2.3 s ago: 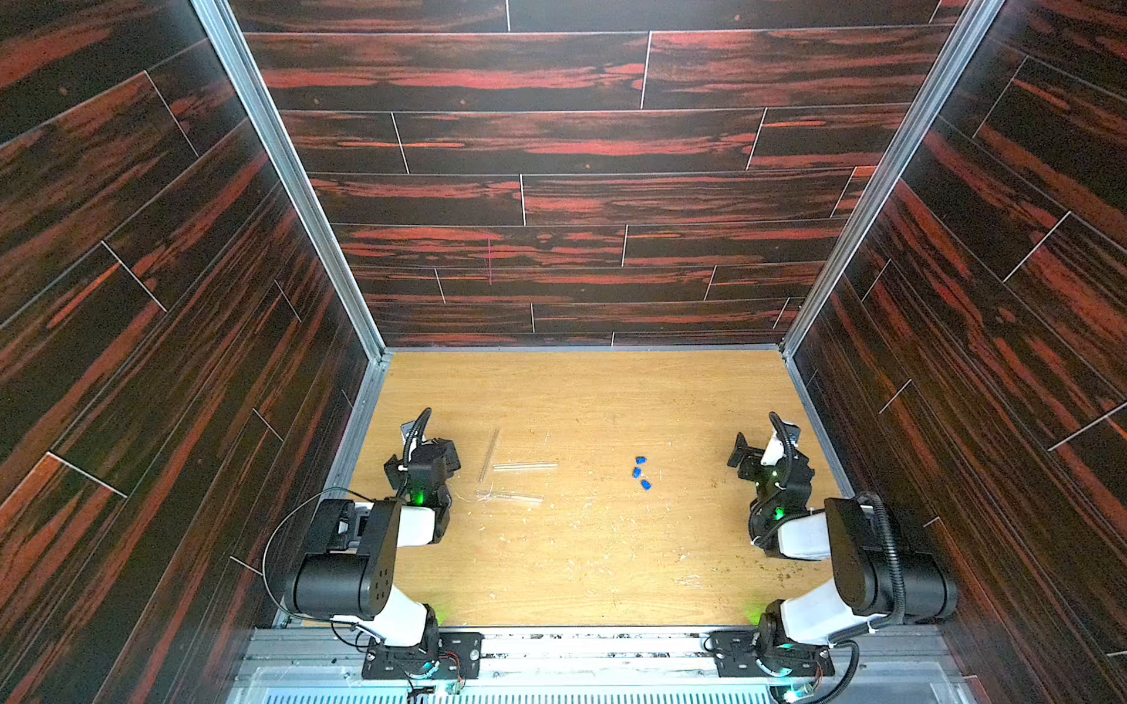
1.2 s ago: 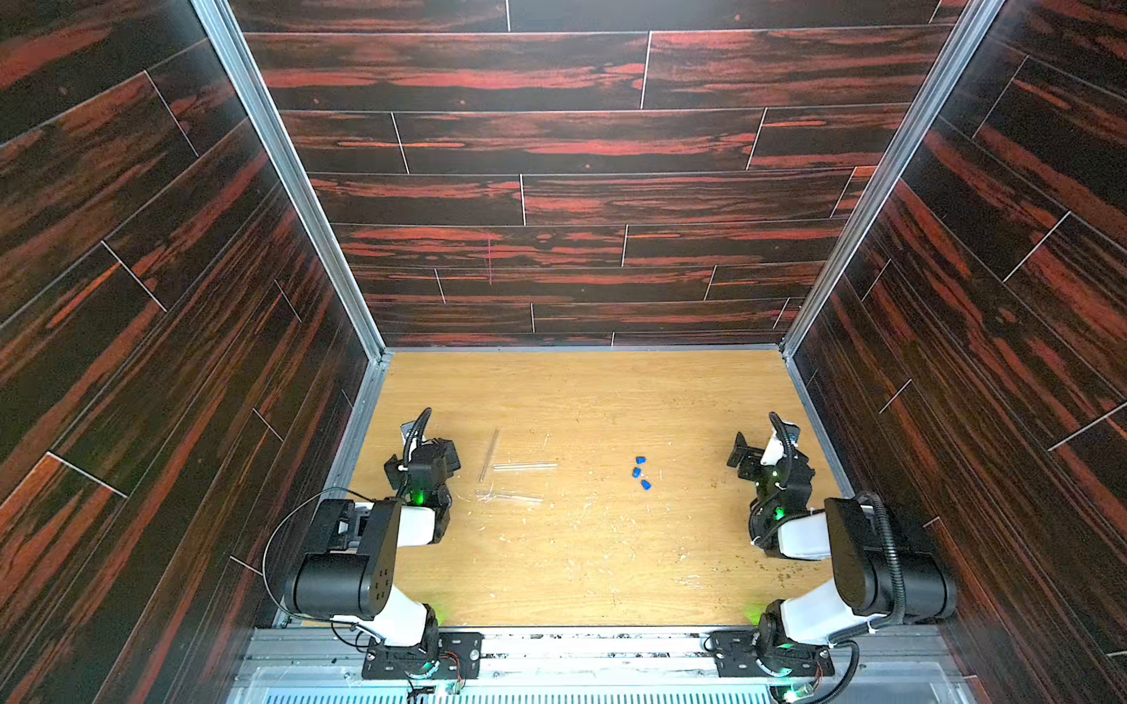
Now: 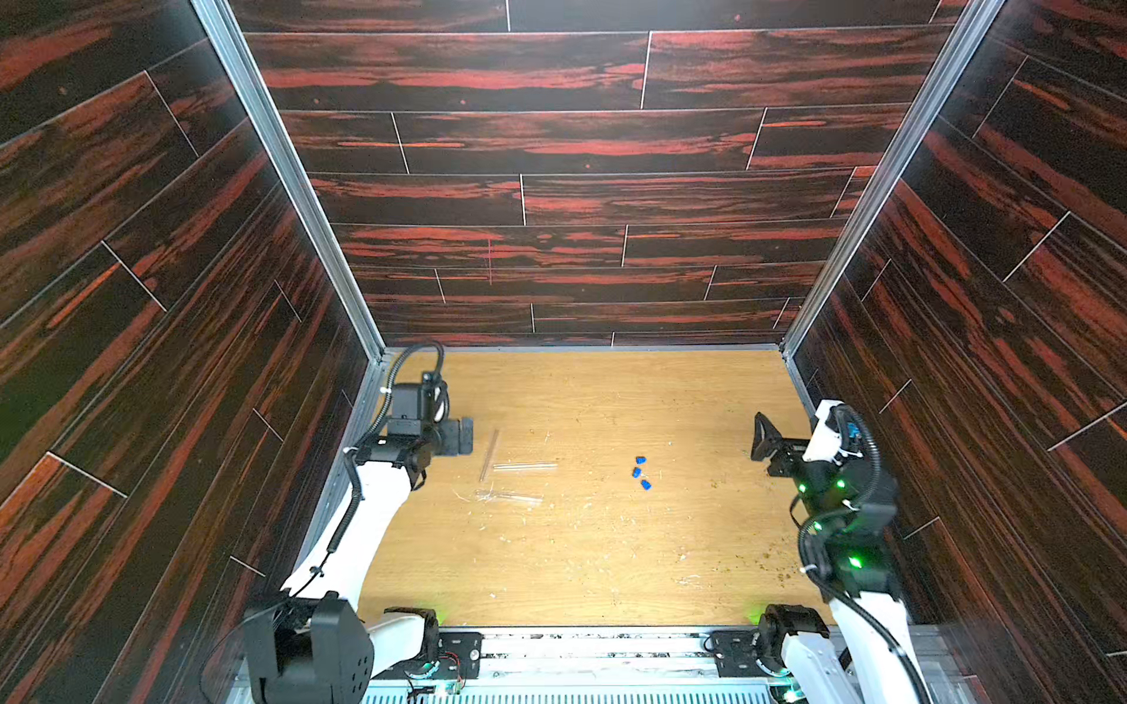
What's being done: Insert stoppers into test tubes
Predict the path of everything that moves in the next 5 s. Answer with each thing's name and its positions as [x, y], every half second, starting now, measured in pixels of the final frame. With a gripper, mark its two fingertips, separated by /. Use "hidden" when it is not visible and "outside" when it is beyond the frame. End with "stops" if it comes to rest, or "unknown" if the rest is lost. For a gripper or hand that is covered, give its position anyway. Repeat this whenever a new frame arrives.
clear test tube: [488, 456] [488, 456] [488, 456] [488, 456] [488, 456] [488, 456] [487, 456] [486, 442] [504, 421] [523, 447] [536, 452]
robot's left gripper: [420, 429]/[466, 430] [446, 446]/[488, 451] [460, 461]/[495, 466] [478, 448]/[496, 452] [482, 456]/[492, 458] [484, 458]/[490, 459] [484, 458]/[490, 459] [480, 449]/[486, 451] [493, 438]/[498, 442] [509, 461]/[512, 467] [522, 463]/[523, 470]
robot's right gripper: [767, 414]/[819, 420] [732, 464]/[782, 456] [731, 471]/[782, 464] [734, 470]/[786, 464] [734, 471]/[786, 464] [734, 471]/[787, 464] [735, 471]/[787, 464] [738, 469]/[791, 465] [729, 437]/[776, 436] [636, 417]/[663, 426] [584, 422]/[595, 434]

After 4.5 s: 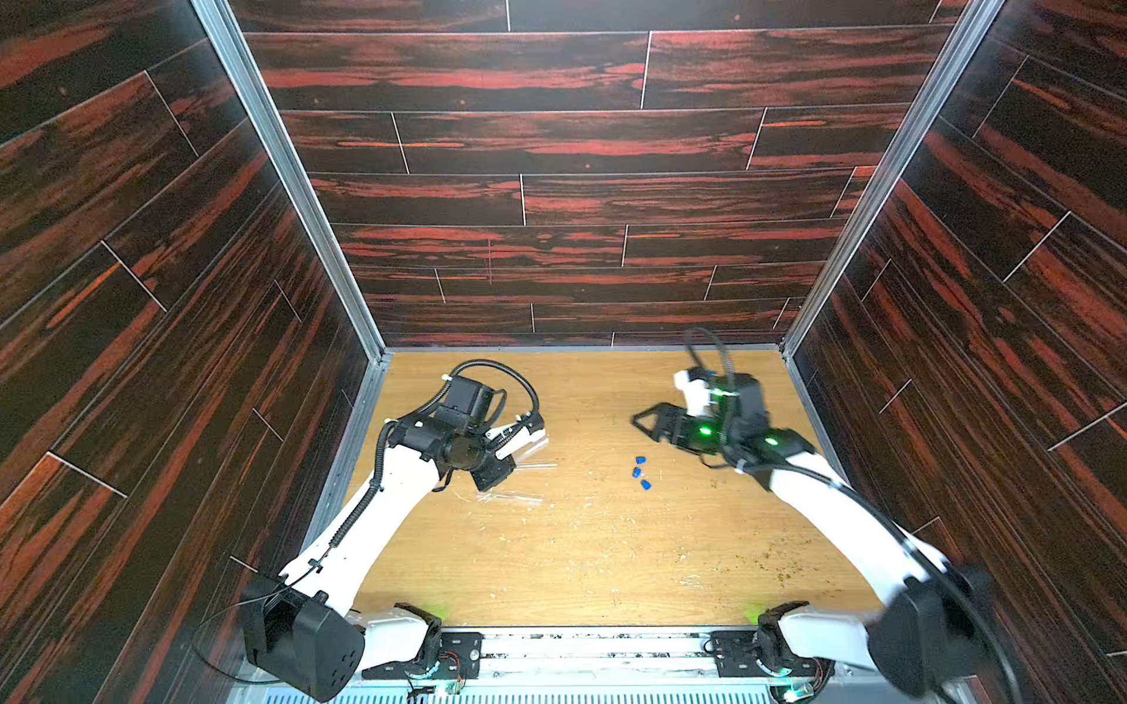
clear test tube: [523, 447] [536, 452] [549, 457] [554, 458] [558, 459] [561, 459] [559, 452] [548, 443] [528, 428] stops
robot's left gripper: [509, 461]/[512, 467] [522, 463]/[523, 470] [530, 461]/[531, 468] [532, 456]/[533, 463] [532, 453]/[533, 460] [531, 446]/[535, 464] [503, 427]/[526, 464] [496, 411]/[520, 413] [513, 407]/[526, 412] [526, 426]/[533, 433] [531, 428]/[537, 433]
robot's right gripper: [636, 417]/[663, 426] [584, 422]/[595, 434] [558, 434]/[564, 443] [542, 443]/[547, 448] [537, 448]/[539, 451] [537, 450]/[538, 452] [560, 452]/[562, 454] [569, 436]/[570, 437] [544, 422]/[544, 423] [535, 417]/[535, 418] [533, 418]/[533, 419]

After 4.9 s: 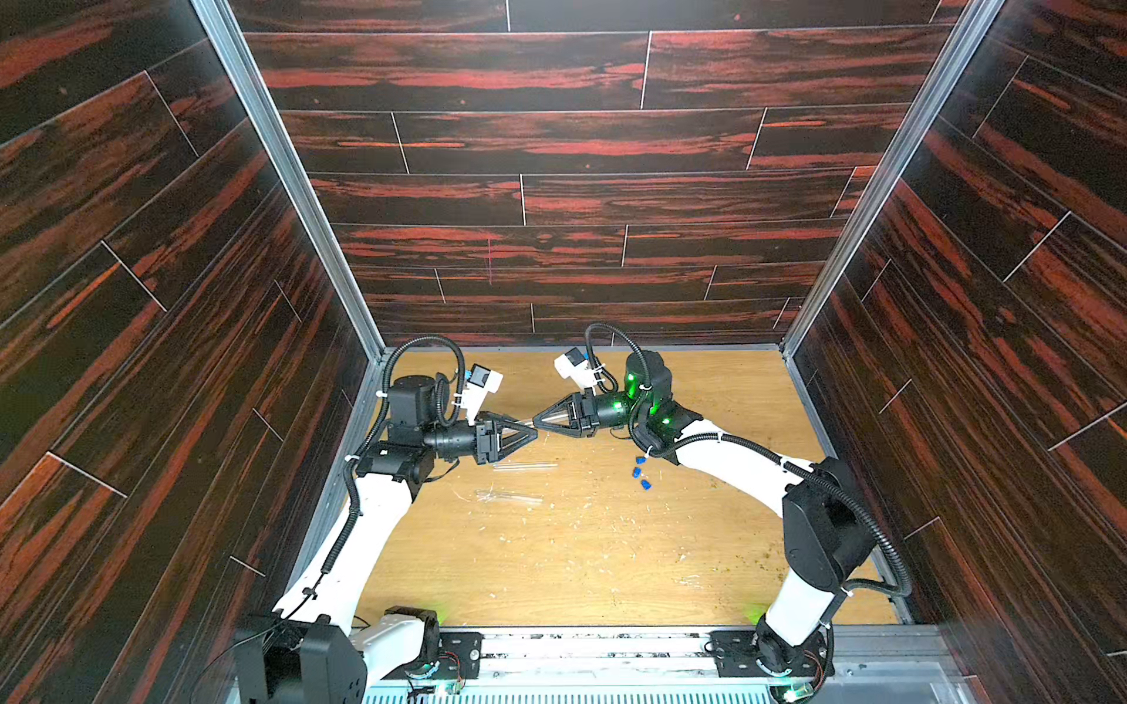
robot's right gripper: [533, 418]/[533, 419] [533, 418]/[533, 419] [534, 425]/[534, 426] [536, 419]/[536, 420] [536, 418]/[536, 420] [535, 418]/[535, 419] [559, 420]/[562, 425] [616, 417]/[631, 418] [639, 430]/[657, 417] [642, 456]/[652, 442] [641, 444]/[649, 429]

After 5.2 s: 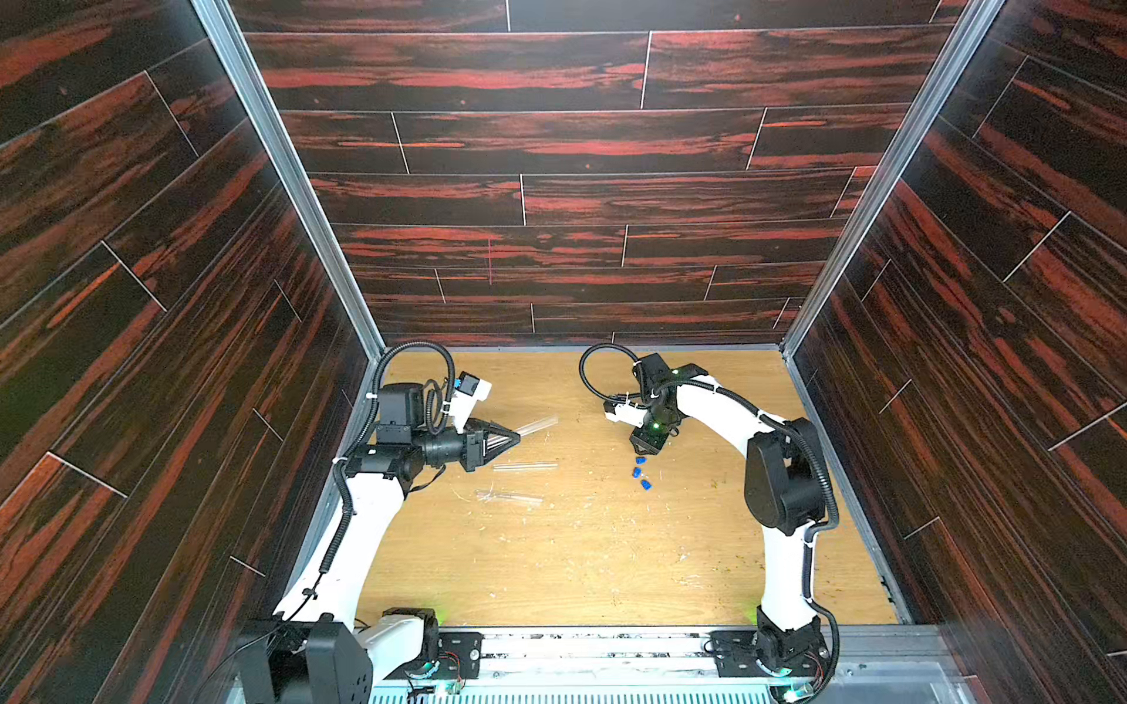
blue stopper: [641, 459] hidden hidden hidden hidden hidden hidden hidden hidden hidden [655, 408]
robot's right gripper: [641, 447]/[649, 433] [641, 450]/[648, 436] [641, 458]/[648, 445] [641, 457]/[647, 445] [639, 455]/[645, 444] [640, 452]/[645, 443] [641, 451]/[645, 445] [642, 449]/[644, 445] [643, 444]/[645, 441] [644, 419]/[647, 417] [659, 387]/[662, 387]

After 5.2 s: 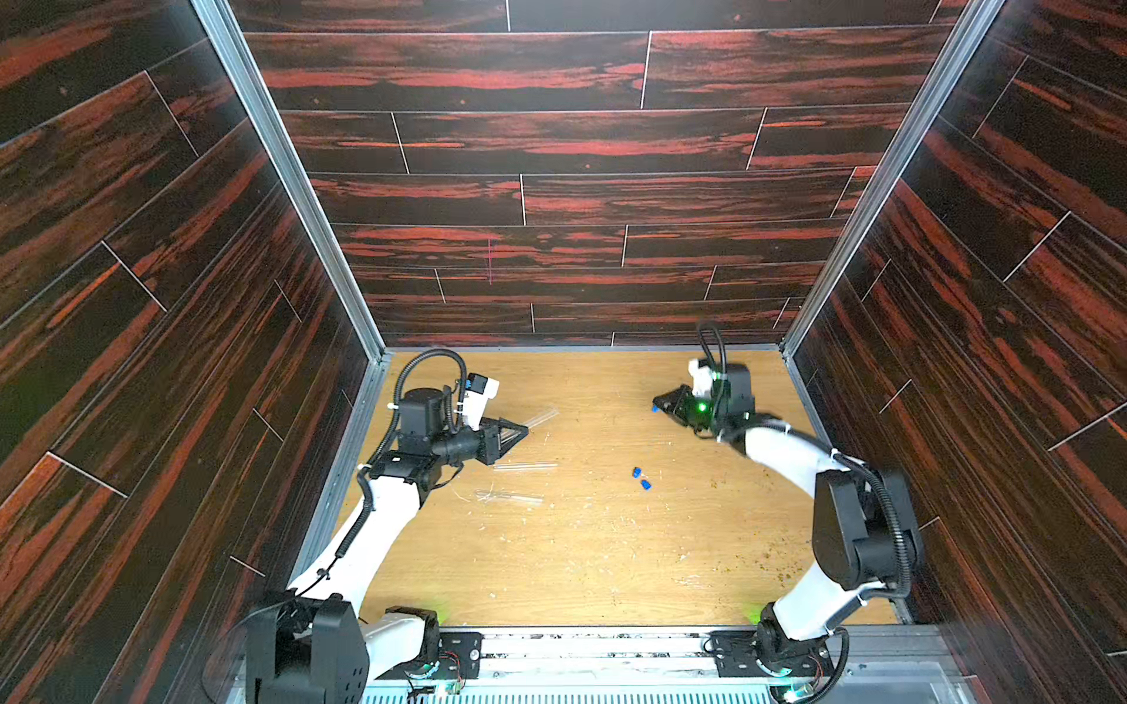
clear test tube: [535, 422] [555, 429] [565, 433] [565, 433] [563, 433] [562, 433] [561, 434] [560, 438] [569, 459] [571, 471] [546, 451]
blue stopper: [655, 408] [622, 426] [601, 423] [592, 420] [588, 419] [585, 418] [583, 419] [585, 426] [595, 463] [603, 494] [598, 500]
robot's left gripper: [523, 429]/[527, 430] [546, 435]/[550, 436] [552, 439]/[556, 440] [553, 440]/[556, 441] [551, 439]/[555, 440] [551, 438]/[554, 439] [551, 439]/[554, 440] [550, 445]/[554, 446] [558, 466]/[561, 466] [566, 482]/[569, 483] [548, 464]/[551, 465]
robot's right gripper: [659, 396]/[661, 397] [629, 414]/[629, 416] [609, 415]/[608, 418] [601, 407]/[601, 409] [597, 407]/[597, 407] [595, 402]/[595, 402] [589, 404]/[589, 404] [592, 413]/[592, 413] [605, 446]/[605, 446] [608, 465]/[608, 465] [613, 449]/[615, 456]

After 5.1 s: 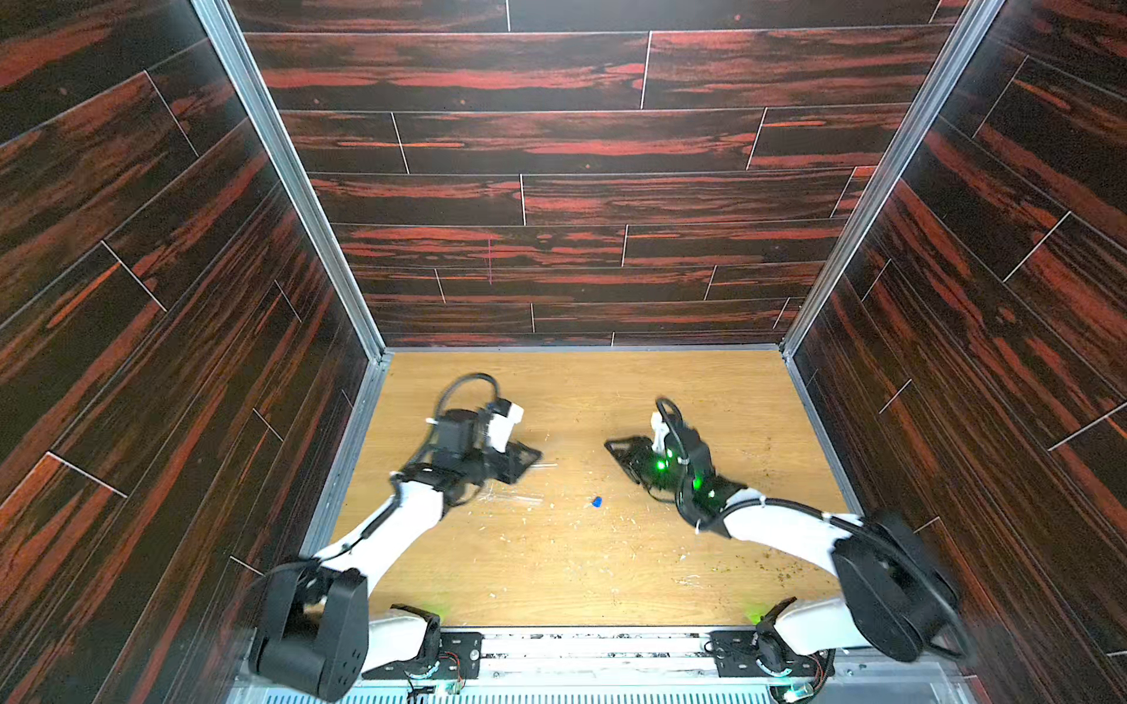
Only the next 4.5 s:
clear test tube: [541, 447] [528, 436] [515, 424] [505, 415] stops
robot's left gripper: [535, 453]/[539, 454] [498, 420]/[502, 420] stops
robot's right gripper: [610, 440]/[616, 448] [580, 472]/[605, 473] [598, 495]/[623, 494] [593, 491]/[615, 491] [596, 494]/[613, 495] [602, 500]/[616, 500] stops

